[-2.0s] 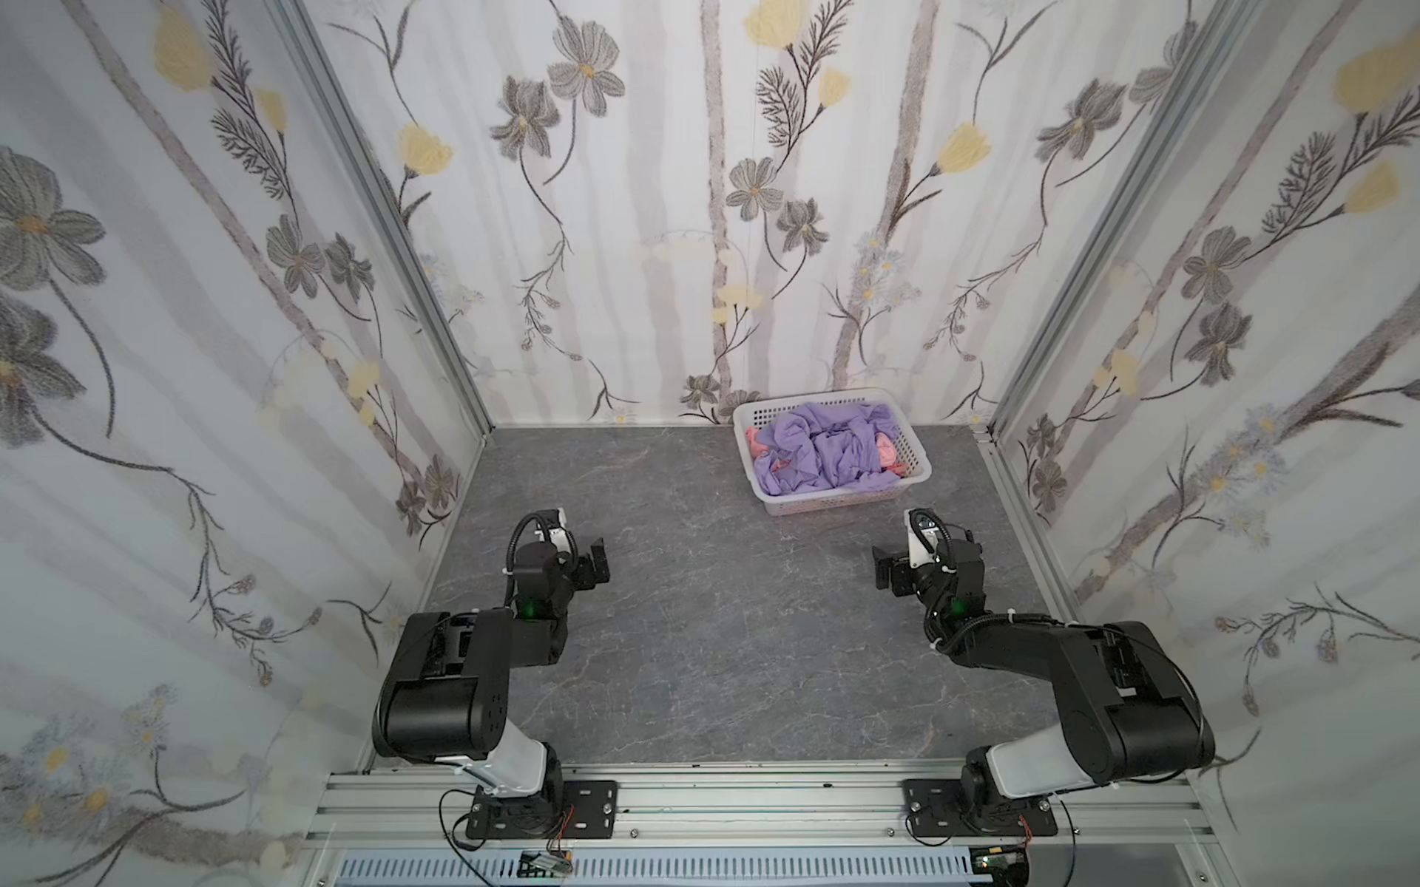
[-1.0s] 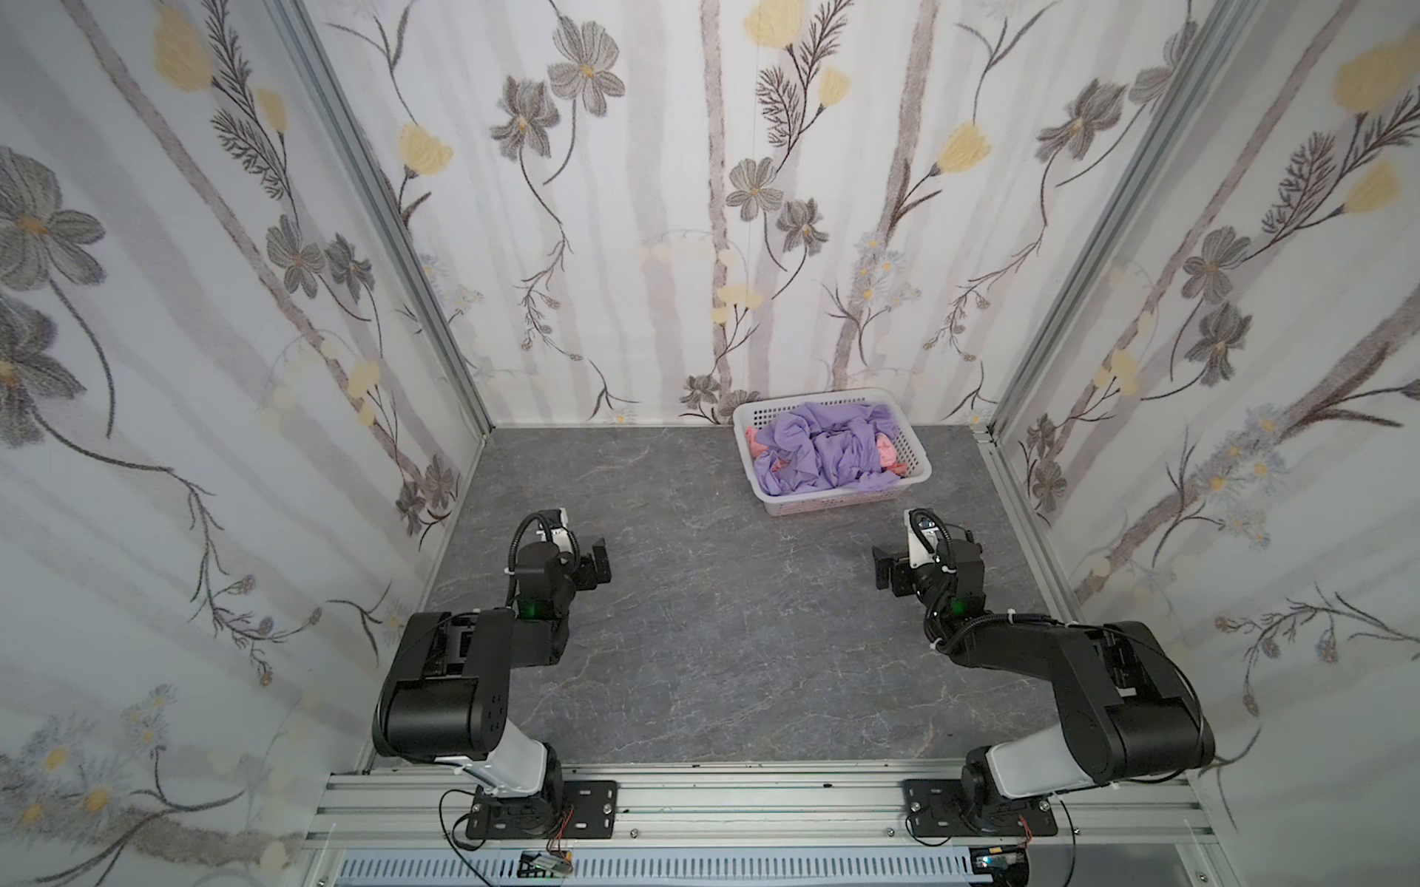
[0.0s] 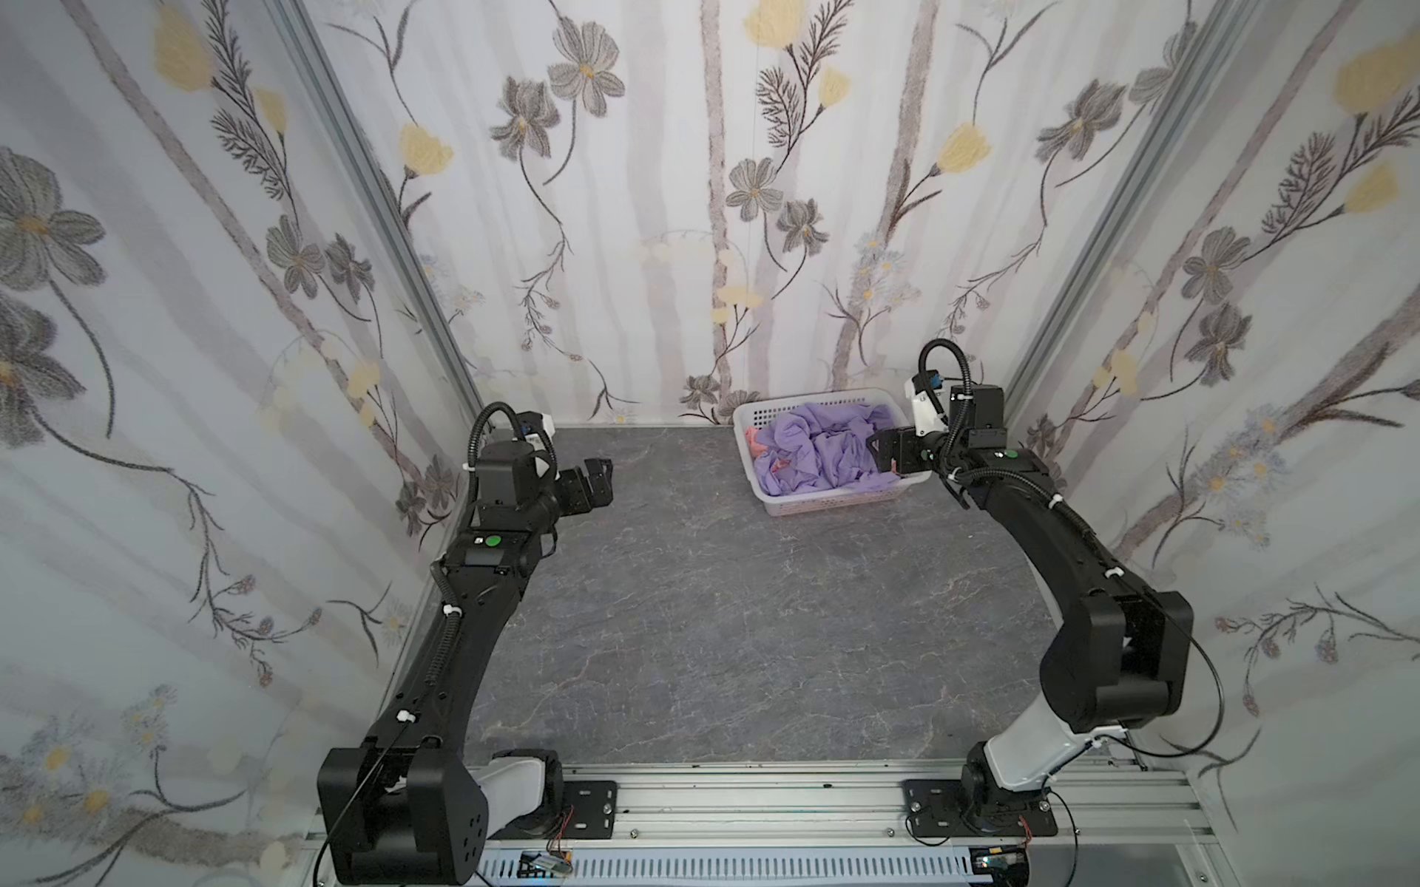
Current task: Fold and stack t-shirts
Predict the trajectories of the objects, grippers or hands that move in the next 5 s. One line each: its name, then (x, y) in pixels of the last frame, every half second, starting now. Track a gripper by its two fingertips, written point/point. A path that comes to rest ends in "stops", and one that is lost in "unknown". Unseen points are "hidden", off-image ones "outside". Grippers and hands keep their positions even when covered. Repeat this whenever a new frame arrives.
purple t-shirt: (823, 448) (823, 448) (819, 444) (778, 454) (662, 584) (672, 623) (681, 603) (681, 603) (681, 603) (673, 611) (650, 636)
white laundry basket: (830, 452) (830, 452) (830, 452) (830, 452) (830, 452) (830, 452) (830, 452) (830, 452) (831, 453) (822, 473) (785, 530)
pink t-shirt: (825, 457) (825, 457) (825, 457) (825, 457) (825, 457) (825, 457) (825, 457) (825, 457) (826, 458) (818, 481) (781, 539)
robot's left gripper: (554, 473)/(607, 462) (570, 479)/(621, 471) (577, 475)/(619, 468) (579, 475)/(621, 469) (563, 464)/(609, 459) (547, 476)/(599, 471) (549, 494)/(602, 487) (550, 510)/(602, 502) (561, 507)/(611, 499) (571, 512)/(619, 504) (580, 509)/(627, 503)
robot's right gripper: (867, 442)/(913, 437) (831, 470)/(871, 465) (825, 457)/(827, 457) (793, 358)/(794, 357) (697, 456)/(698, 454) (692, 530)/(698, 517) (720, 461)/(755, 429) (859, 451)/(904, 435) (916, 462)/(960, 453) (928, 482)/(933, 482) (871, 533)/(899, 535)

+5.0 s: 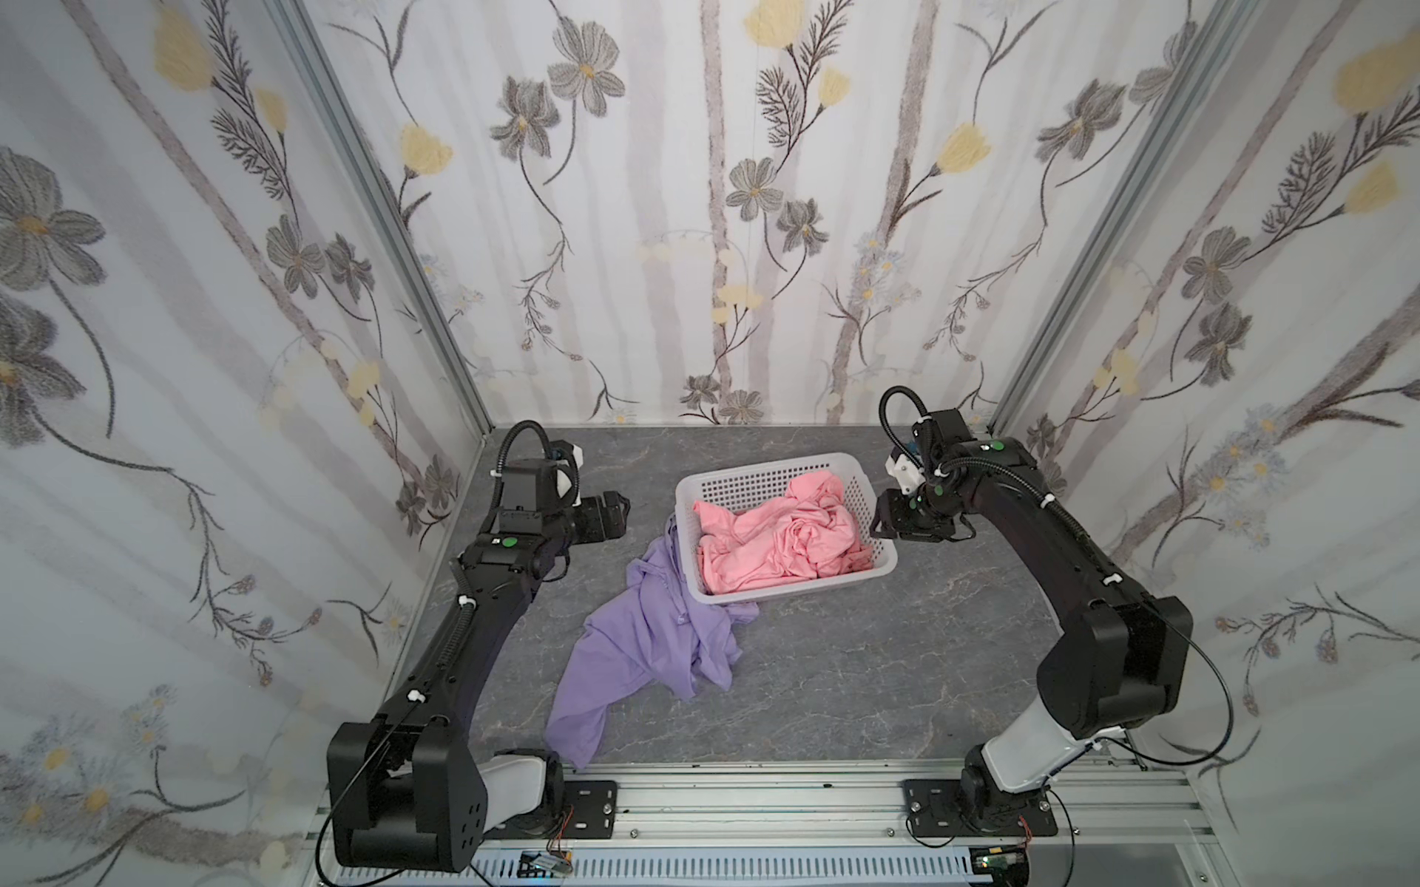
white laundry basket: (785, 530) (779, 534) (779, 534) (787, 530) (818, 512) (863, 500) (919, 506) (921, 506) (930, 505) (960, 501) (994, 495)
pink t-shirt: (781, 539) (774, 546) (774, 545) (782, 539) (811, 524) (852, 514) (908, 518) (910, 517) (919, 516) (949, 511) (983, 503)
robot's left gripper: (580, 509)/(627, 503) (589, 510)/(635, 505) (584, 514)/(633, 510) (589, 527)/(637, 522) (598, 527)/(646, 522) (605, 525)/(652, 521) stops
robot's right gripper: (871, 533)/(899, 535) (813, 493)/(852, 478) (754, 497)/(778, 463) (748, 488)/(771, 453) (802, 456)/(805, 453) (922, 474)/(926, 472) (927, 466)/(968, 455) (775, 498)/(808, 490) (797, 537)/(832, 528) (852, 534)/(889, 526) (849, 500)/(885, 495)

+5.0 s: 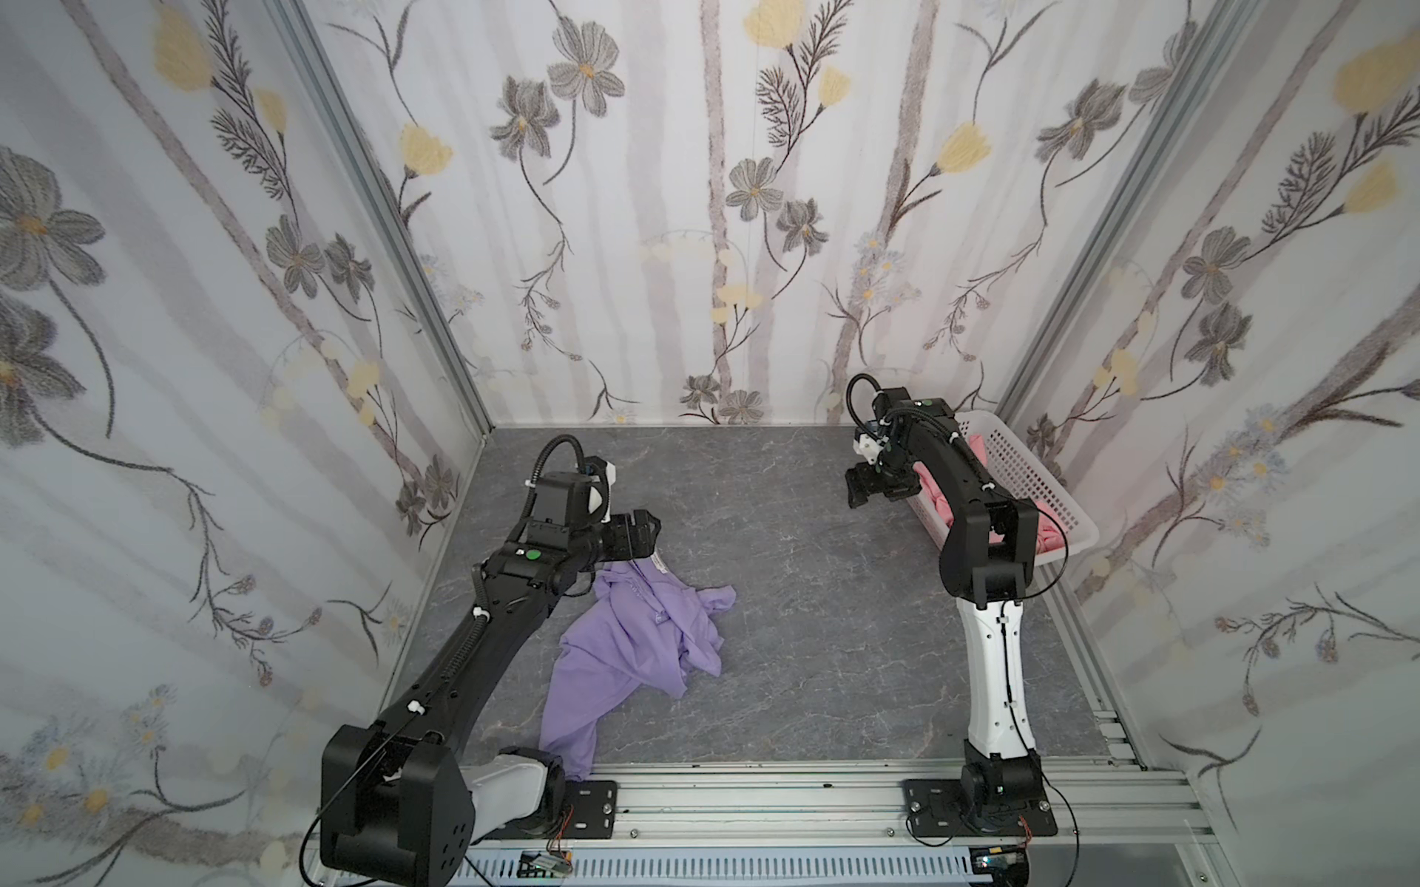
purple t-shirt: (628, 639) (628, 639) (628, 639) (628, 639) (628, 639) (628, 639) (629, 637) (674, 608) (772, 551) (798, 541) (809, 539)
robot's left gripper: (612, 527)/(658, 523) (604, 533)/(652, 529) (603, 531)/(652, 527) (610, 529)/(657, 525) (602, 536)/(653, 532) (587, 546)/(639, 541) (581, 552)/(634, 545) (576, 555)/(630, 549) (594, 580)/(645, 569) (665, 575)/(711, 567) (667, 567)/(713, 560)
robot's right gripper: (852, 504)/(889, 498) (841, 497)/(878, 492) (868, 481)/(908, 477) (854, 442)/(893, 444) (779, 555)/(815, 543) (705, 619)/(735, 595) (720, 615)/(742, 590) (733, 564)/(735, 563) (820, 492)/(821, 491) (803, 513)/(832, 495) (766, 493)/(794, 475)

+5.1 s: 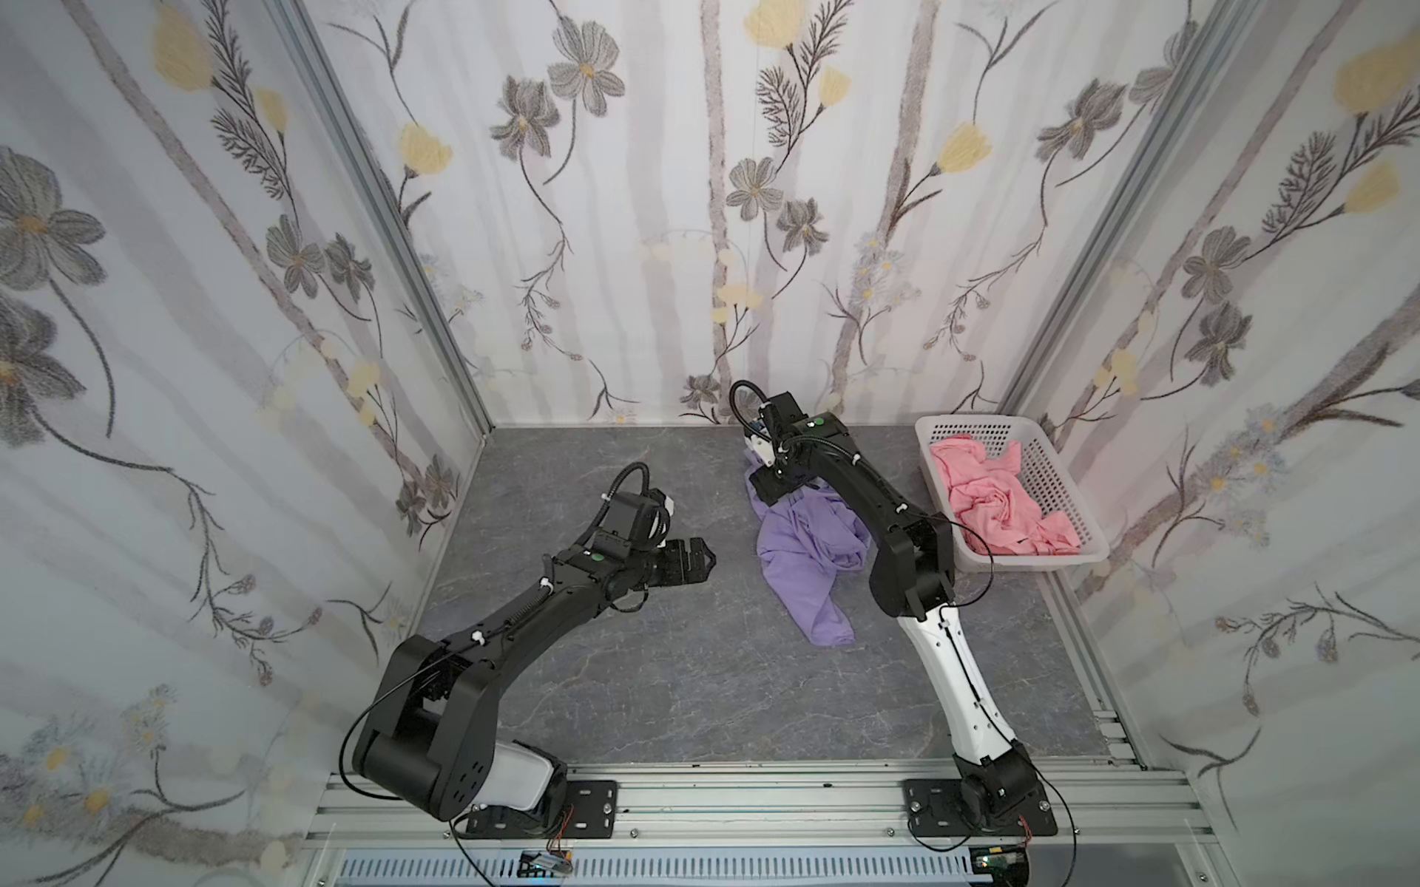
purple t-shirt: (810, 539) (810, 537) (809, 505) (807, 487) (804, 493) (797, 483) (790, 474) (762, 487) (719, 514) (676, 541) (659, 553)
robot's left gripper: (666, 565)/(713, 559) (668, 570)/(716, 563) (716, 574)/(761, 571) (748, 583)/(793, 587) (704, 575)/(753, 585) (727, 571)/(743, 574) (673, 488)/(675, 488) (598, 417)/(600, 418) (577, 430)/(580, 430) (583, 427)/(585, 427) (592, 439)/(594, 440)
robot's right gripper: (762, 496)/(789, 479) (784, 490)/(792, 484) (790, 449)/(792, 448) (805, 447)/(807, 446) (808, 451)/(810, 451) (813, 454)/(815, 453) (833, 440)/(834, 439) (839, 438)/(860, 436) (816, 512)/(844, 505) (789, 530)/(815, 523) (730, 544)/(755, 535)

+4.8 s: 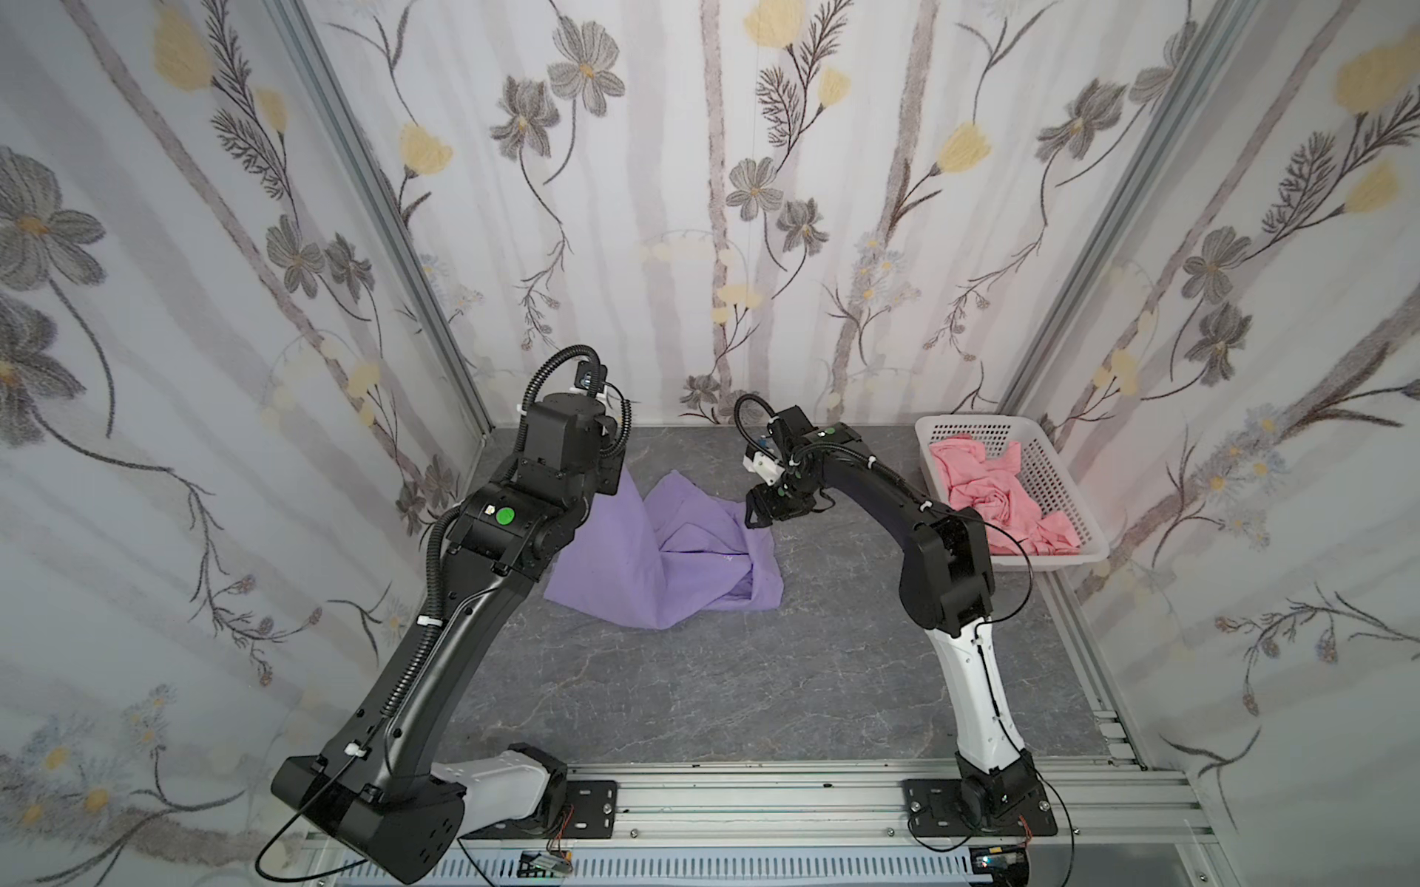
purple t-shirt: (659, 552) (659, 554) (679, 521) (675, 564) (670, 606) (666, 633) stops
robot's left gripper: (586, 434)/(589, 435) (591, 440)/(593, 441) (525, 424)/(528, 424) (448, 407)/(451, 407) (445, 420)/(449, 420) (420, 434)/(511, 443) (471, 497)/(545, 496) (464, 561)/(527, 546) (471, 583)/(529, 564) stops
robot's right gripper: (747, 525)/(772, 518) (741, 543)/(742, 542) (806, 447)/(808, 446) (847, 380)/(849, 380) (861, 535)/(869, 532) (819, 519)/(841, 514) (729, 522)/(745, 517) (716, 546)/(731, 541) stops

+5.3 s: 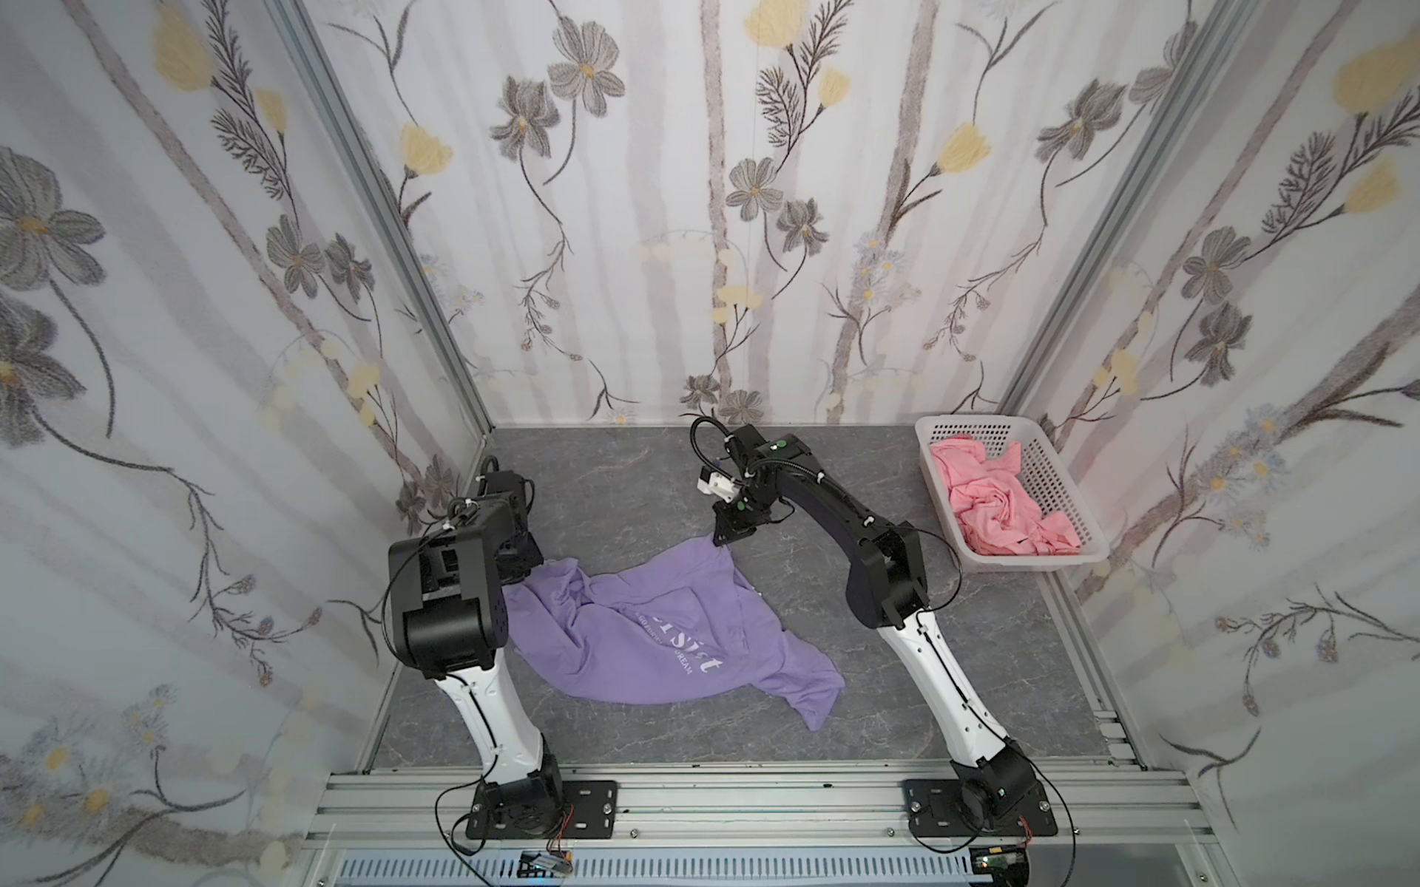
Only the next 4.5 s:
purple t-shirt: (663, 634) (655, 558) (647, 481) (652, 457) (684, 519) (696, 569) (692, 593) stops
robot's left gripper: (504, 582)/(510, 580) (494, 507)/(496, 506) (426, 424)/(429, 423) (385, 396)/(388, 395) (336, 434)/(340, 432) (356, 476)/(360, 475) (480, 481)/(482, 480) (490, 424)/(549, 415) (551, 552)/(603, 530) (559, 594)/(608, 567)
robot's right gripper: (716, 542)/(717, 542) (735, 514)/(736, 513) (841, 383)/(842, 382) (941, 352)/(943, 351) (1050, 394)/(1052, 392) (965, 438)/(966, 437) (893, 438)/(895, 437) (858, 426)/(880, 421) (785, 517)/(800, 514) (785, 539)/(797, 537)

